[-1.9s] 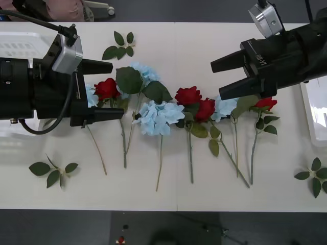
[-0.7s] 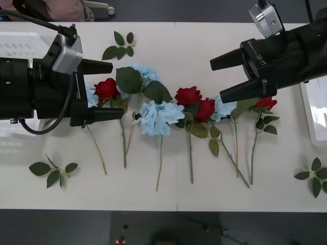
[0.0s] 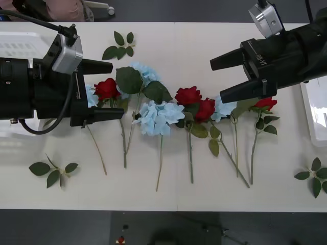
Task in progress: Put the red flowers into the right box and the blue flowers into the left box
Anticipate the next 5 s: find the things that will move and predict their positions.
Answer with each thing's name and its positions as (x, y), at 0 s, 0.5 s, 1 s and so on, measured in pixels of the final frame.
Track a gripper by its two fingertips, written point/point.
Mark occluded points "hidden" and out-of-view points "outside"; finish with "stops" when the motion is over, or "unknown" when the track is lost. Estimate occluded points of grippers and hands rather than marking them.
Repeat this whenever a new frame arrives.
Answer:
blue hydrangea: (80, 116) (80, 116) (80, 116) (81, 116) (81, 114) (81, 113) (57, 95) (18, 67) (3, 65) (5, 82) (13, 90)
blue hydrangea: (233, 118) (233, 118) (233, 118) (233, 118) (233, 118) (233, 118) (232, 117) (231, 114) (232, 112) (233, 109) (233, 109)
red rose: (262, 128) (262, 128) (262, 128) (262, 128) (261, 127) (261, 126) (260, 121) (258, 113) hidden hidden hidden
green leaf sprig: (53, 171) (53, 171) (53, 171) (53, 171) (53, 171) (53, 171) (40, 174) (18, 179) hidden hidden hidden
robot's left gripper: (120, 110)/(111, 70) (118, 97)/(107, 66) (53, 98)/(36, 103) (77, 124)/(56, 131) (86, 111)/(63, 120) (87, 114)/(74, 116) (80, 114)/(79, 114) (13, 83)/(13, 82) outside outside (10, 81)/outside
robot's right gripper: (220, 94)/(211, 66) (230, 126)/(221, 103) (259, 95)/(291, 104) (250, 107)/(279, 113) (254, 114)/(282, 119) (246, 118)/(272, 121) (250, 118)/(257, 119) (253, 117)/(254, 117) (287, 55)/(287, 55) outside outside

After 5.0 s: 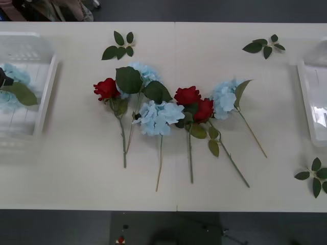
blue hydrangea: (13, 90) (18, 94) stops
red rose: (114, 112) (114, 112) (114, 112) (114, 112) (115, 110) (105, 104) (90, 90) (92, 82) (93, 85) (94, 88) (94, 88)
blue hydrangea with large leaves: (141, 98) (141, 98) (141, 98) (141, 98) (141, 98) (134, 98) (105, 88) (99, 79) (105, 79) (110, 79) (110, 79)
blue hydrangea: (233, 109) (233, 109) (233, 109) (233, 109) (233, 103) (245, 82) (229, 50) (182, 42) (180, 35) (179, 28) (174, 28)
robot's left gripper: (10, 81)/outside (55, 71)/(31, 84) (103, 105)/(79, 113) (123, 100)/(100, 107) (121, 98)/(108, 99) (109, 97)/(108, 97) (90, 76)/(90, 76) (96, 67)/(94, 67) (105, 70)/(80, 71) (123, 50)/(98, 55) (148, 75)/(125, 72)
robot's right gripper: outside (294, 88)/(314, 82) (262, 113)/(281, 106) (233, 119)/(250, 112) (233, 107)/(241, 104) (242, 94)/(243, 94) (232, 59)/(232, 59) (177, 41)/(177, 41) (174, 29)/(174, 29) (174, 29)/(174, 29) (167, 30)/(167, 30)

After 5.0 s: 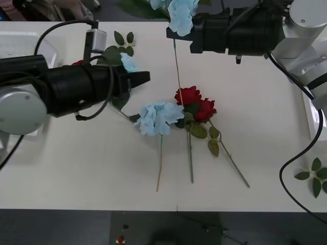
red rose: (189, 124) (189, 124) (189, 124) (189, 124) (189, 124) (189, 124) (189, 124) (189, 124) (189, 124) (191, 119) (192, 117)
red rose: (215, 134) (215, 134) (215, 134) (215, 134) (215, 134) (215, 134) (215, 134) (215, 134) (214, 134) (219, 117) hidden
blue hydrangea: (174, 28) (171, 28) (169, 26) (161, 26) (99, 25) hidden hidden hidden hidden hidden hidden
robot's left gripper: (148, 75)/(125, 72) (178, 69)/(154, 66) (179, 65)/(173, 65) (175, 66)/(175, 66) (121, 64)/(121, 64) outside outside outside outside (59, 92)/(35, 99) (87, 83)/(64, 92)
robot's right gripper: (167, 30)/(167, 30) (164, 30)/(164, 30) (160, 28)/(160, 28) (159, 28)/(161, 27) (159, 55)/(166, 46) (205, 120)/(221, 109) (225, 127)/(241, 113) (220, 135)/(234, 120) (211, 135)/(217, 128) (215, 128)/(215, 127) (298, 46)/(298, 46)

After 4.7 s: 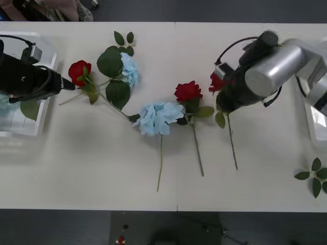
red rose: (94, 88) (94, 88) (94, 88) (94, 90) (90, 71) (95, 40) (148, 34) (188, 36) (188, 34) (187, 32) (183, 32)
robot's left gripper: (72, 87)/(48, 95) (98, 82)/(77, 93) (104, 91)/(81, 97) (97, 94)/(89, 96) (85, 85)/(85, 85) (89, 30)/(89, 30) (163, 14)/(162, 14) (192, 9)/(192, 9) (193, 6)/(192, 6) outside outside
robot's right gripper: (225, 105)/(225, 105) outside outside outside outside (297, 79)/(314, 71) (297, 81)/(295, 72) (244, 92)/(242, 80) (202, 90)/(202, 78) (166, 74)/(169, 63) (160, 68)/(160, 67)

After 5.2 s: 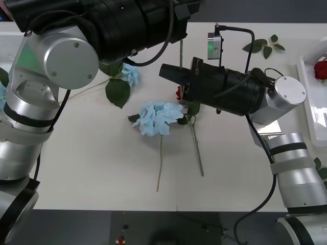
red rose: (182, 32) (179, 32) (226, 34) hidden hidden hidden hidden hidden hidden hidden hidden
blue hydrangea with large leaves: (110, 78) (110, 78) (110, 78) (110, 78) (110, 78) (110, 78) (110, 75) (111, 76) (91, 77) (56, 77) (21, 77)
robot's left gripper: (195, 1)/outside (211, 8)/outside (147, 62)/(124, 39) (85, 76)/(63, 62) (114, 82)/(96, 66) (114, 101)/(103, 80) (108, 92)/(98, 73) (99, 87)/(98, 85) (100, 85)/(100, 85) (81, 62)/(81, 62) outside
robot's right gripper: (160, 68)/(160, 67) (156, 69)/(156, 69) (176, 72)/(176, 72) outside outside outside outside (263, 103)/(284, 105) (205, 121)/(226, 122) (195, 123)/(214, 125) (195, 126)/(213, 128)

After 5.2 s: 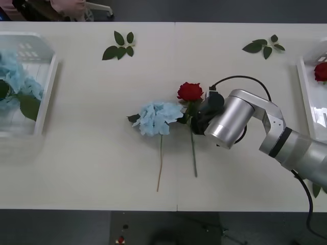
blue hydrangea with large leaves: (7, 77) (10, 89) (13, 102) (13, 104) (13, 104) hidden hidden hidden (13, 104) stops
blue hydrangea: (159, 132) (159, 132) (159, 132) (159, 132) (159, 132) (160, 131) (162, 130) (165, 130) (168, 130) (166, 126) (160, 122)
red rose: (191, 118) (191, 118) (191, 118) (191, 118) (191, 118) (191, 112) hidden hidden hidden hidden hidden
robot's left gripper: outside outside outside (69, 89)/(64, 78) (104, 97)/(94, 84) (125, 105)/(104, 95) (148, 132)/(121, 132) (160, 121)/(134, 126) (178, 133)/(152, 134) (167, 125)/(160, 125) (157, 122)/(157, 122)
robot's right gripper: (195, 126)/(213, 127) (202, 124)/(221, 125) (202, 127)/(223, 125) (176, 128)/(195, 127) (184, 127)/(202, 126) (194, 114)/(196, 114) (208, 103)/(209, 103) outside outside outside (321, 86)/outside

